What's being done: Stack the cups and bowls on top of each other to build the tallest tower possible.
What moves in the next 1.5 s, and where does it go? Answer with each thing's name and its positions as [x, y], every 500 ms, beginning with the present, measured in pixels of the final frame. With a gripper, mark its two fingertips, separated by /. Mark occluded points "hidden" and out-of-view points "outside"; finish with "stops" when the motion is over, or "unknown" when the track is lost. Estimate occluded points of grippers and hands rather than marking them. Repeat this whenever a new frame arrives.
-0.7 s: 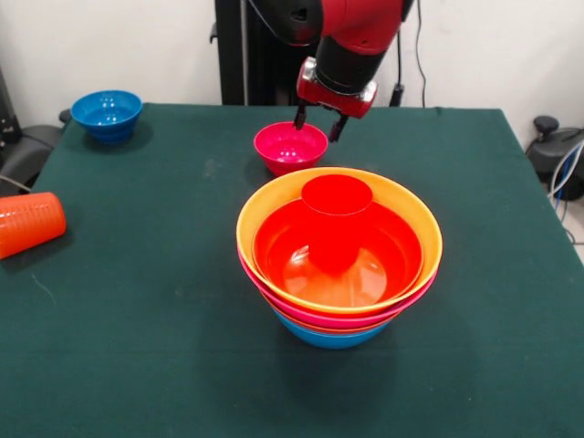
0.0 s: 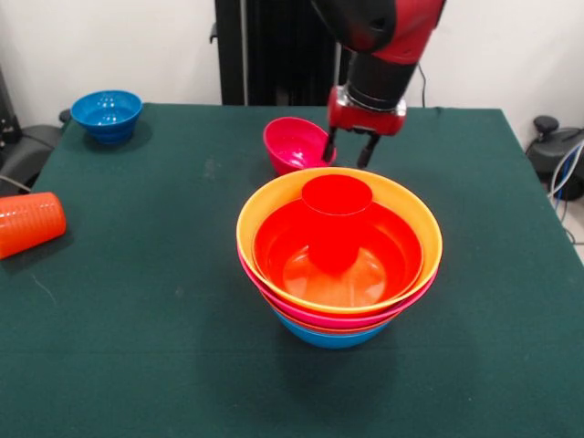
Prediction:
small pink bowl: [298, 149] [311, 150] stops
robot gripper: [326, 161]/[361, 167] [335, 170]/[367, 175] [327, 163]/[358, 173] [322, 157]/[353, 172]

